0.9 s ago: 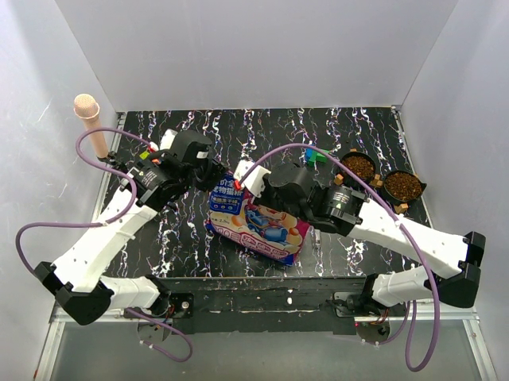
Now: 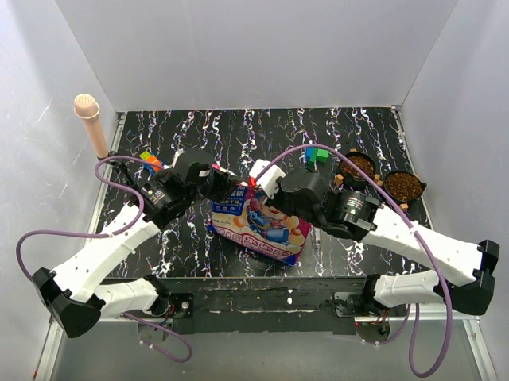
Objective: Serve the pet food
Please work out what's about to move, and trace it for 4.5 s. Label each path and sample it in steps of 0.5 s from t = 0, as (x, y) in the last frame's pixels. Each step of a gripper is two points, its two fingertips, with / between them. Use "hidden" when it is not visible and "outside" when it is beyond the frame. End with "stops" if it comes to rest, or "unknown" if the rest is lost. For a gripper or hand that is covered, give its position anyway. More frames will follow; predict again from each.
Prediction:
robot's left gripper: (239, 178)/(239, 177) (239, 180)/(240, 179) (239, 184)/(239, 182) (235, 186)/(236, 181) (240, 196)/(247, 175) (263, 192)/(266, 181) (263, 184)/(263, 183) (245, 194)/(250, 170) (203, 162)/(214, 140) (184, 140)/(199, 122)
robot's right gripper: (275, 190)/(275, 190) (285, 193)/(286, 192) (300, 197)/(300, 196) (307, 201)/(312, 196) (304, 206)/(315, 193) (284, 193)/(288, 187) (283, 195)/(283, 195) (273, 199)/(284, 186) (315, 151)/(347, 133) (319, 138)/(355, 122)

